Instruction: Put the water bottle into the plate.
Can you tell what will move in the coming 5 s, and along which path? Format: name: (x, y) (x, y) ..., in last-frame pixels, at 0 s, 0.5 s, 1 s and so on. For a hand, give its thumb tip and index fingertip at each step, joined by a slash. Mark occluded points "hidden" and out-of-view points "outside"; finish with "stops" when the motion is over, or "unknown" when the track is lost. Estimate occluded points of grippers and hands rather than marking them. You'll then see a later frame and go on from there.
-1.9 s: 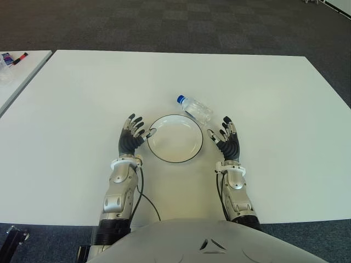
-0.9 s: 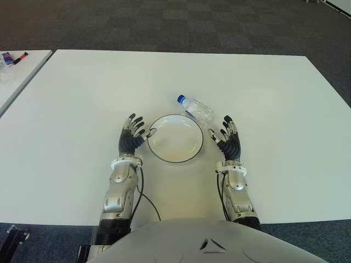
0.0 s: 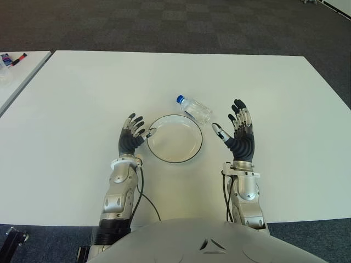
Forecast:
right robot hand: (213, 124)/(238, 100) (213, 124)/(242, 98) (213, 125)/(242, 98) (210, 128)/(240, 98) (206, 133)/(238, 100) (206, 133)/(238, 99) (206, 133)/(238, 99) (207, 132)/(239, 99) (206, 124)/(234, 91) (203, 115)/(226, 83) (200, 110)/(219, 80)

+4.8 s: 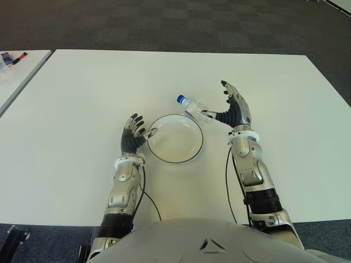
right robot hand: (202, 112)/(222, 81) (197, 108)/(216, 77) (196, 106)/(214, 76) (194, 102)/(210, 71) (191, 101)/(205, 70) (186, 97)/(197, 69) (184, 98)/(194, 71) (184, 100)/(193, 74) (183, 104)/(192, 78) (183, 111)/(192, 86) (184, 116)/(193, 91)

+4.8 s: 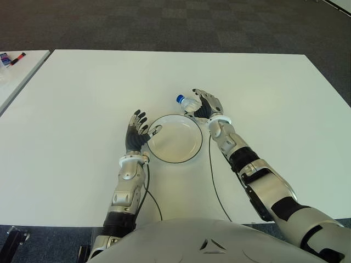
right robot hand: (184, 115)/(193, 90) (184, 118)/(192, 94) (184, 119)/(192, 95) (183, 120)/(191, 95) (183, 121)/(191, 96) (186, 123)/(192, 98) (184, 118)/(191, 94) (181, 113)/(189, 90) stops

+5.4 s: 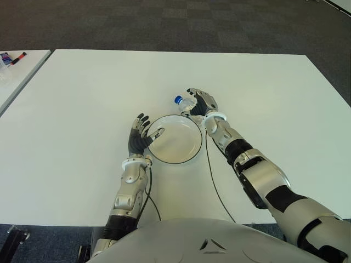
right robot hand: (181, 113)/(187, 90) (180, 112)/(185, 88) (183, 113)/(188, 91) (186, 116)/(191, 96) (189, 116)/(194, 96) (190, 117)/(195, 96) (190, 117)/(195, 97) (190, 118)/(195, 98) (191, 119)/(195, 98) (187, 117)/(193, 95) (187, 118)/(192, 95)

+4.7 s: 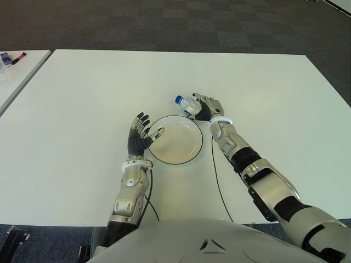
clear water bottle with blue cap: (194, 110) (194, 111) (192, 112) (192, 113) (192, 113) (191, 114) stops
right robot hand: (187, 117)/(193, 95) (187, 119)/(191, 96) (185, 117)/(188, 95) (185, 117)/(188, 97) (184, 117)/(189, 98) (183, 119)/(189, 99) (182, 119)/(187, 99) stops

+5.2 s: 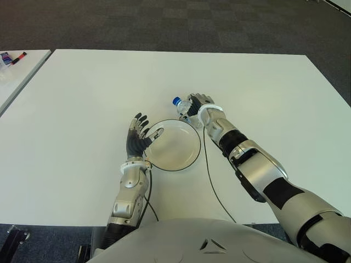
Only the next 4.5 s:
clear water bottle with blue cap: (189, 113) (189, 108) (189, 102) (190, 98) (191, 94) (189, 108) (186, 122) (183, 136) (183, 139) (183, 142)
right robot hand: (180, 118)/(188, 98) (179, 113)/(189, 93) (179, 109)/(190, 88) (178, 105)/(190, 83) (178, 101)/(191, 78) (175, 115)/(186, 91) (173, 130)/(181, 104) (170, 145)/(177, 116) (170, 148)/(176, 119) (169, 151)/(176, 122)

